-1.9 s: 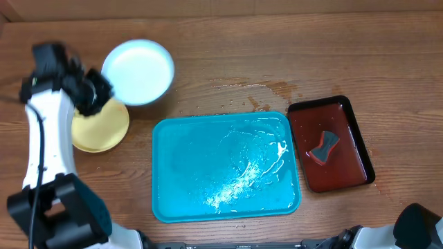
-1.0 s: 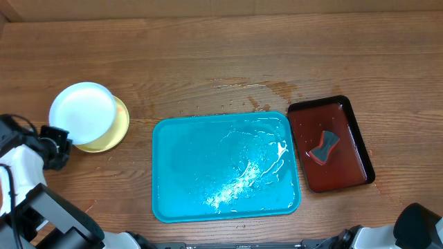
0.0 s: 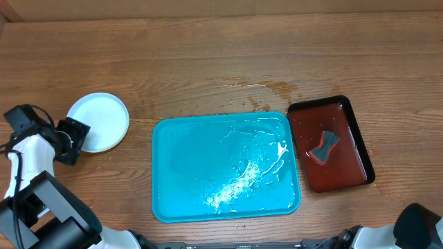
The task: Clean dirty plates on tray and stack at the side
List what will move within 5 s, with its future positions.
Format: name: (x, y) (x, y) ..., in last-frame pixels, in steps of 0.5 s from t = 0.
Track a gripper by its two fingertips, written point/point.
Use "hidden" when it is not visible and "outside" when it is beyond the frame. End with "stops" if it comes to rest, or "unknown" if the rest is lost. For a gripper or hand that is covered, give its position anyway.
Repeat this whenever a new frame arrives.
robot's left gripper: (79, 149)/(88, 128) (88, 102)/(97, 93) (85, 65)/(113, 62) (77, 81)/(113, 83) (63, 133)/(108, 137) (89, 159)/(144, 178) (86, 157)/(152, 181) (83, 157)/(150, 180) (81, 157)/(148, 178) (90, 158)/(154, 181) (106, 162)/(165, 192)
robot's right gripper: outside outside (405, 23)/outside (383, 81)/outside (353, 180)/(411, 126) (397, 136)/outside (421, 126)/outside stops

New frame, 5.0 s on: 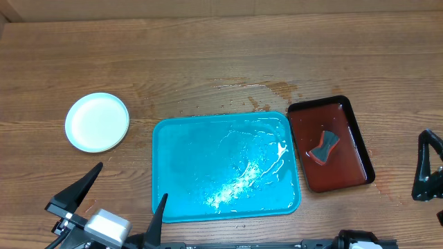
robot's left gripper: (106, 162)/(165, 192) (104, 142)/(162, 172) (119, 105)/(173, 144) (110, 136)/(166, 160) (104, 133)/(146, 137) (113, 136)/(152, 137) (120, 137)/(156, 137) (132, 145)/(168, 147) stops

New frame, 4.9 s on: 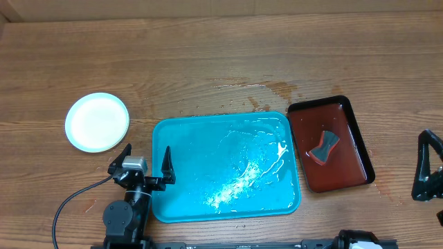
robot's right gripper: (421, 126)/outside (421, 126)/outside (424, 125)/outside (435, 122)/outside (353, 120)/(399, 112) (325, 137)/(364, 123) (314, 144)/(349, 129) (310, 144)/(344, 133) (309, 144)/(342, 134) (311, 144)/(343, 138) (312, 143)/(343, 138)

